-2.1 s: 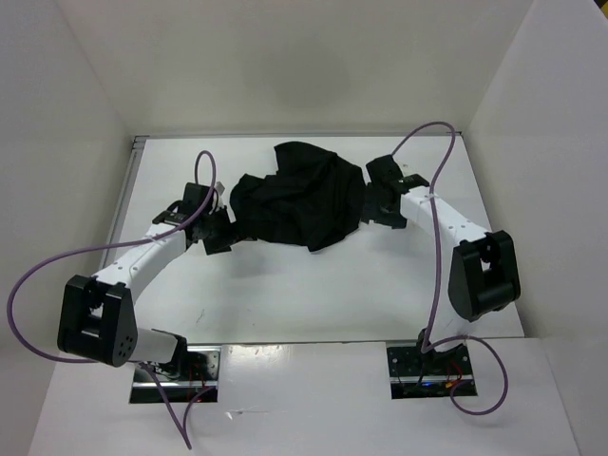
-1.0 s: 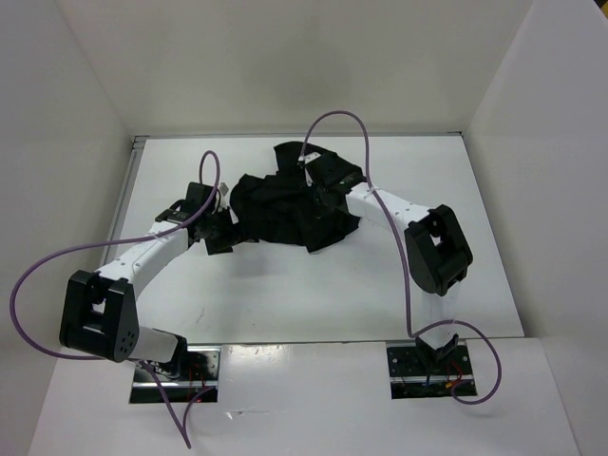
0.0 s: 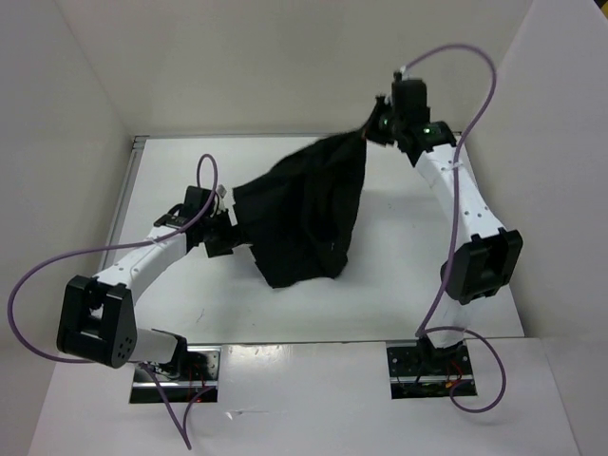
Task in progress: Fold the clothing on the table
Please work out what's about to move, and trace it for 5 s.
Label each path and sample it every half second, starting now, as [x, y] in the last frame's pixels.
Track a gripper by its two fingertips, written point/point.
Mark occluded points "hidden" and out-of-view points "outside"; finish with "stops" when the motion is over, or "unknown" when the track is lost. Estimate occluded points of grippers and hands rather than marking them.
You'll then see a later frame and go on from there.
black pleated skirt: [304, 211] [348, 205] [367, 184] [361, 195] [342, 232] [334, 249] [334, 249] [334, 249] [337, 248] [339, 247] [334, 231]
robot's left gripper: [233, 250]/[257, 241] [231, 251]/[255, 241] [231, 252]/[255, 242] [234, 249]/[257, 240] [226, 250]/[250, 241] [236, 218]/[258, 210] [239, 193]/[245, 192] [245, 202]/[254, 200] [258, 205]/[258, 205] [264, 203]/[264, 203] [263, 208]/[263, 208]
robot's right gripper: [359, 131]/[359, 131] [383, 146]/[383, 146] [382, 115]/[382, 115] [410, 95]/[410, 95] [268, 172]/[281, 169] [305, 189]/[320, 187] [320, 256]/[333, 257] [319, 257]/[332, 259] [321, 261]/[334, 262] [336, 297]/[349, 298] [355, 257]/[365, 259]

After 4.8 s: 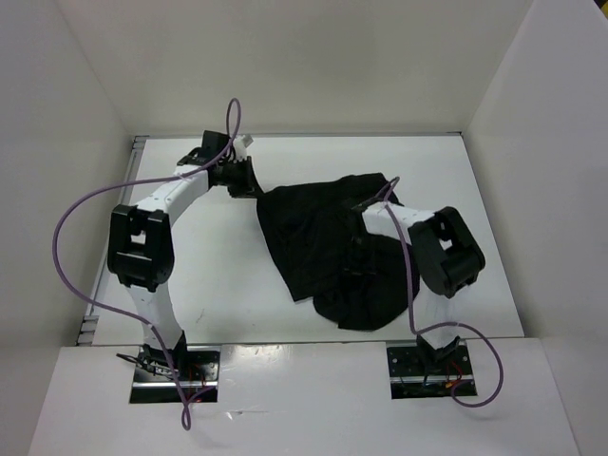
black pleated skirt: [340, 247] [324, 203] [326, 204] [326, 204] [326, 206] [325, 210] [324, 215] [323, 219] stops
robot's left gripper: [264, 196]/[264, 196] [262, 231]/[262, 231] [263, 238]/[263, 238] [265, 231]/[265, 231] [264, 231]/[264, 231] [260, 231]/[260, 231] [255, 227]/[255, 227] [251, 221]/[251, 221] [252, 225]/[252, 225] stops
robot's right gripper: [349, 288]/[360, 290] [369, 214]/[379, 217] [302, 237]/[318, 231] [299, 249]/[311, 239] [304, 233]/[309, 228] [302, 222]/[302, 222] [315, 267]/[324, 260] [357, 254]/[371, 253] [351, 271]/[361, 272] [348, 264]/[359, 266] [350, 281]/[360, 283]

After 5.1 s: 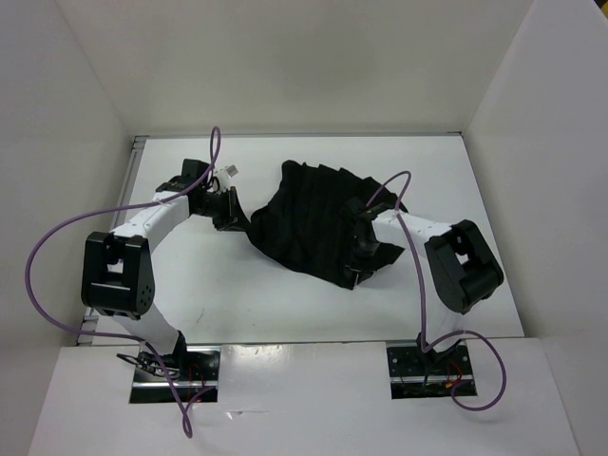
black pleated skirt: [323, 223] [324, 212] [322, 210] [305, 205] [322, 225] [328, 230] [328, 229] [329, 214] [329, 195] [338, 185] [318, 213]
robot's left gripper: [253, 229]/[253, 229] [250, 235]/[253, 234] [243, 232]/[255, 227] [241, 234]/[253, 229] [243, 246]/[252, 242] [248, 270]/[255, 267] [269, 279]/[270, 278] [268, 206]/[268, 206] [259, 223]/[259, 223] [255, 117]/[255, 117] [230, 160]/[230, 160]
robot's right gripper: [350, 280]/[357, 282] [368, 247]/[368, 247] [347, 200]/[347, 200] [349, 197]/[349, 197] [381, 279]/[381, 279] [380, 274]/[380, 274] [379, 272]/[379, 272] [388, 221]/[388, 221] [391, 215]/[391, 215] [398, 116]/[398, 116] [412, 166]/[412, 166]

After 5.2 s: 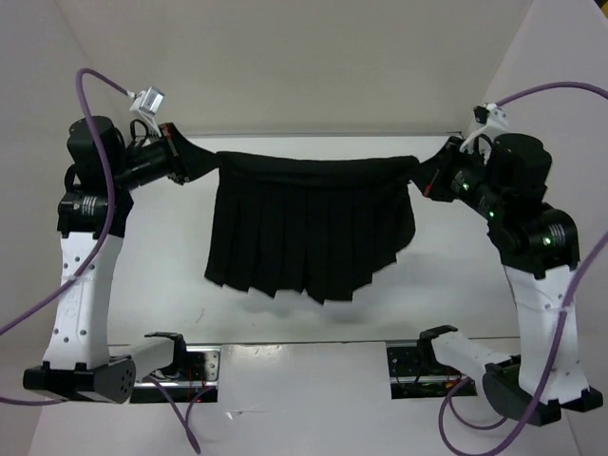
black pleated skirt: [310, 224] [309, 152] [308, 185] [301, 245] [296, 235] [295, 230] [295, 230] [295, 230] [296, 230] [297, 231] [305, 229]
robot's left gripper: [225, 157]/[225, 157] [232, 114]/[232, 114] [237, 177]/[237, 177] [237, 237]/[237, 237] [238, 221]/[238, 221] [221, 196]/[237, 185] [235, 229]/[235, 229] [235, 240]/[235, 240] [237, 241]/[237, 241] [247, 237]/[247, 237] [248, 209]/[248, 209]
robot's right gripper: [409, 167]/[409, 167] [378, 120]/[378, 120] [378, 190]/[378, 190] [368, 272]/[368, 272] [359, 225]/[359, 225] [353, 180]/[369, 188] [372, 209]/[394, 215] [364, 224]/[385, 231] [354, 217]/[370, 226] [345, 231]/[345, 231] [371, 234]/[371, 234]

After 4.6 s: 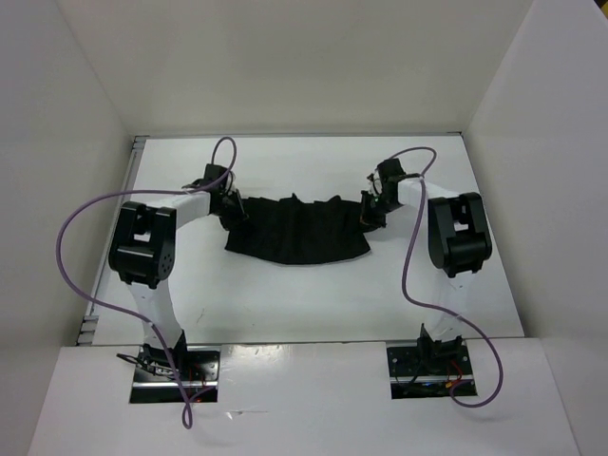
black pleated skirt: [297, 231] [309, 228] [311, 226] [305, 219] [296, 212] [286, 210] [277, 209] stops
robot's left gripper: [250, 227]/[250, 227] [257, 204]/[257, 204] [315, 207]/[315, 207] [310, 213]/[310, 213] [315, 210]/[315, 210] [278, 188]/[281, 187] [215, 214]/[215, 214] [234, 221]/[234, 221] [251, 227]/[251, 227] [222, 182]/[222, 182] [263, 224]/[263, 224]
robot's right gripper: [353, 232]/[353, 232] [374, 234]/[374, 234] [375, 230]/[375, 230] [374, 224]/[374, 224] [317, 199]/[317, 199] [308, 199]/[308, 199] [315, 198]/[315, 198] [305, 189]/[305, 189] [246, 201]/[260, 201] [254, 164]/[274, 162] [300, 179]/[318, 182]

